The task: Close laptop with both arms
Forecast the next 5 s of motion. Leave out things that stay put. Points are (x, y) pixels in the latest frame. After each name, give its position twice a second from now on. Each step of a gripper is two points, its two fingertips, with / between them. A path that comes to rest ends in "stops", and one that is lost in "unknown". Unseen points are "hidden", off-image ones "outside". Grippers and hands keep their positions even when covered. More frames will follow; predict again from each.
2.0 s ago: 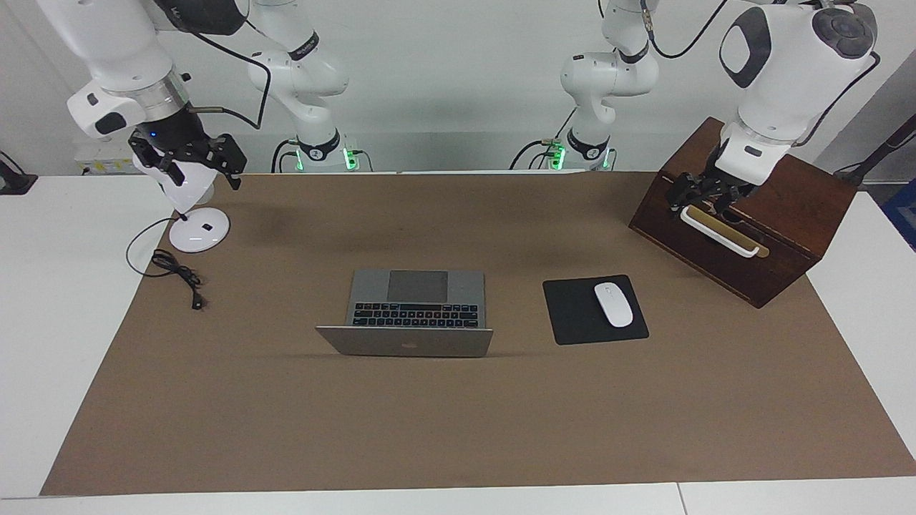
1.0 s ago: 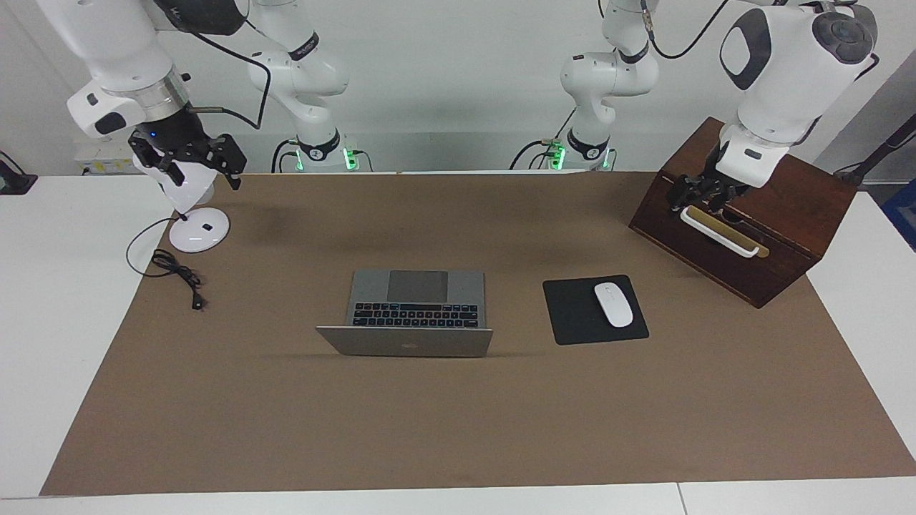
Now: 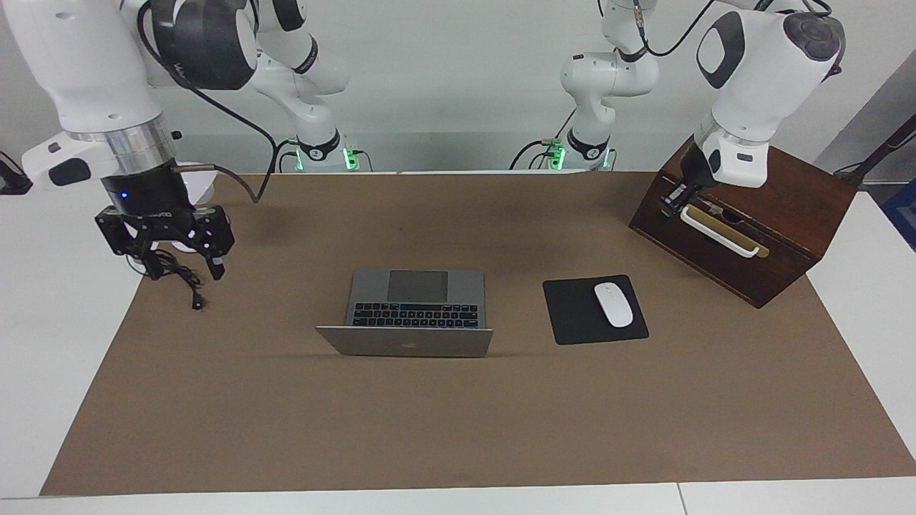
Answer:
robot's left gripper: (666, 219)/(666, 219) (612, 228)/(613, 228) (565, 245)/(565, 244) (533, 261)/(533, 261) (495, 268)/(495, 268) (483, 280)/(483, 280) (476, 286)/(476, 286) stops
robot's right gripper: (158, 272)/(216, 273) (217, 347)/(228, 347) (290, 411)/(291, 411) (358, 426)/(359, 426) (412, 413)/(413, 413) (425, 395)/(426, 395) (430, 375)/(430, 375) (424, 360)/(424, 360) (403, 341)/(403, 341) (405, 328)/(406, 328) (401, 304)/(402, 304)

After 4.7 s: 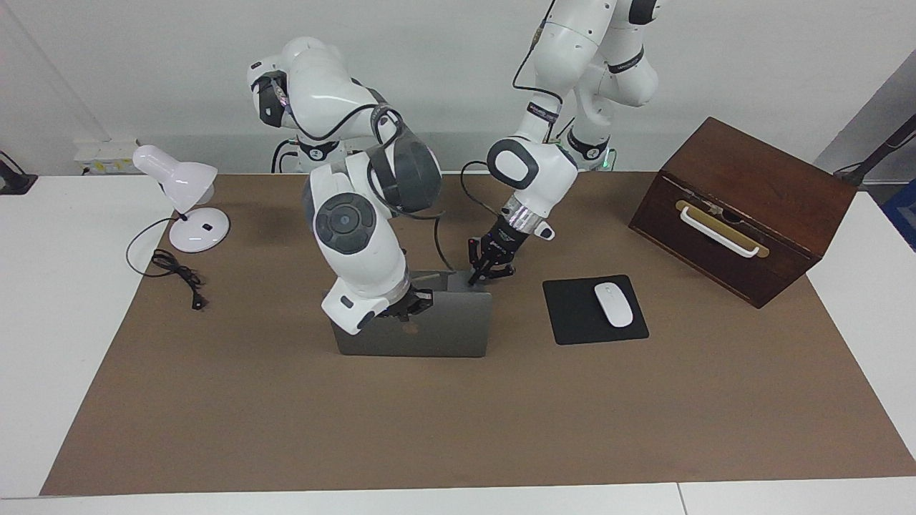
robot's right gripper: (404, 318)/(404, 318) (399, 294)/(399, 294) (395, 277)/(395, 276) (398, 275)/(398, 275) (402, 299)/(402, 299) (406, 305)/(406, 305) (413, 309)/(413, 309) (416, 316)/(416, 316) (420, 321)/(421, 321) stops

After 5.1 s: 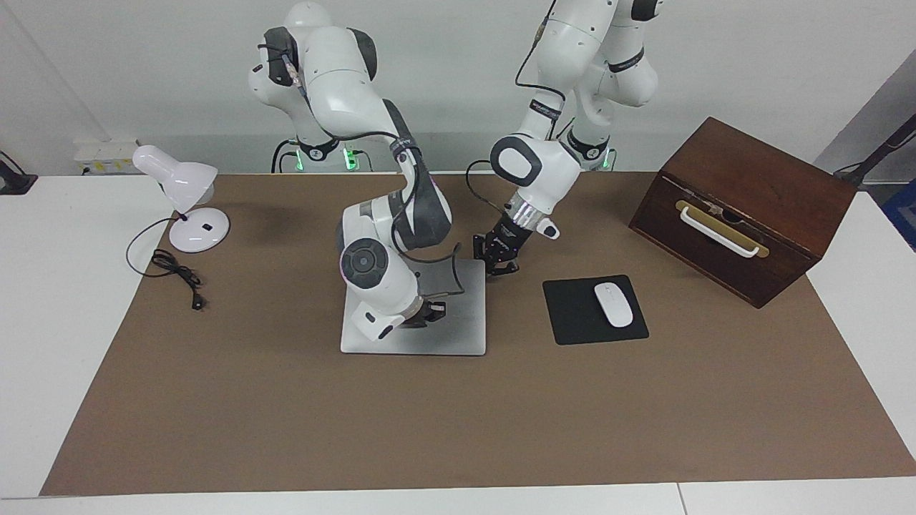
robot's left gripper: (476, 283)/(476, 282) (476, 283)/(476, 282) (476, 283)/(476, 282) (476, 283)/(476, 282) (476, 283)/(476, 282) (477, 283)/(477, 283) (485, 287)/(485, 287) (491, 291)/(491, 291) (500, 296)/(500, 296) (521, 307)/(521, 307) (545, 323)/(545, 323)
robot's right gripper: (423, 323)/(423, 323) (423, 323)/(423, 323) (423, 323)/(423, 323) (423, 323)/(423, 323) (423, 321)/(424, 321) (419, 316)/(420, 316) (401, 306)/(402, 305) (377, 291)/(377, 291) (350, 280)/(351, 280) (313, 263)/(313, 263) (255, 253)/(258, 253)

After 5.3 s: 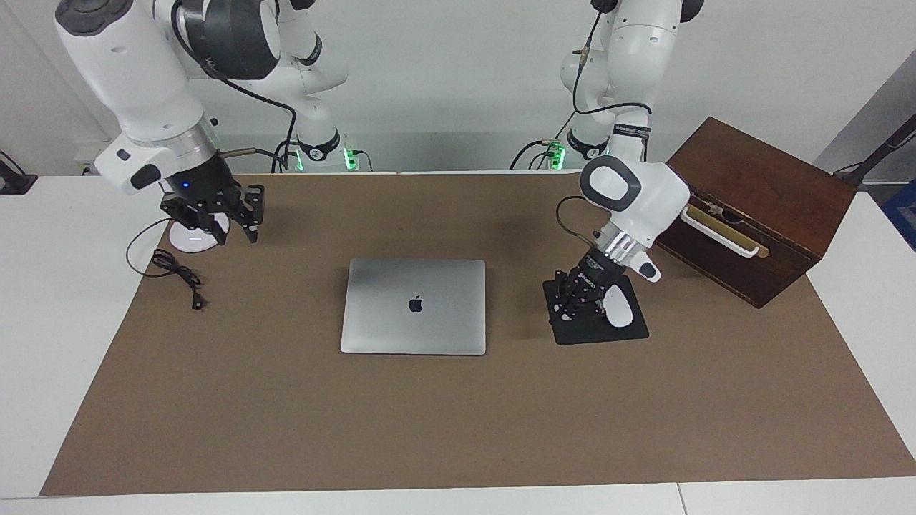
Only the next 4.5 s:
robot's left gripper: (556, 326)/(555, 325) (561, 310)/(561, 310) (578, 275)/(578, 275) (614, 246)/(614, 246) (652, 235)/(658, 231) (654, 211)/(679, 200) (663, 208)/(698, 195) (666, 215)/(702, 203) (663, 206)/(700, 195) (664, 204)/(702, 194)
robot's right gripper: (227, 243)/(252, 241) (185, 217)/(241, 211) (185, 215)/(243, 209) (189, 207)/(245, 201) (176, 192)/(234, 188) (177, 191)/(234, 187) (173, 191)/(230, 187) (174, 190)/(231, 186) (180, 183)/(235, 180) (181, 180)/(236, 176)

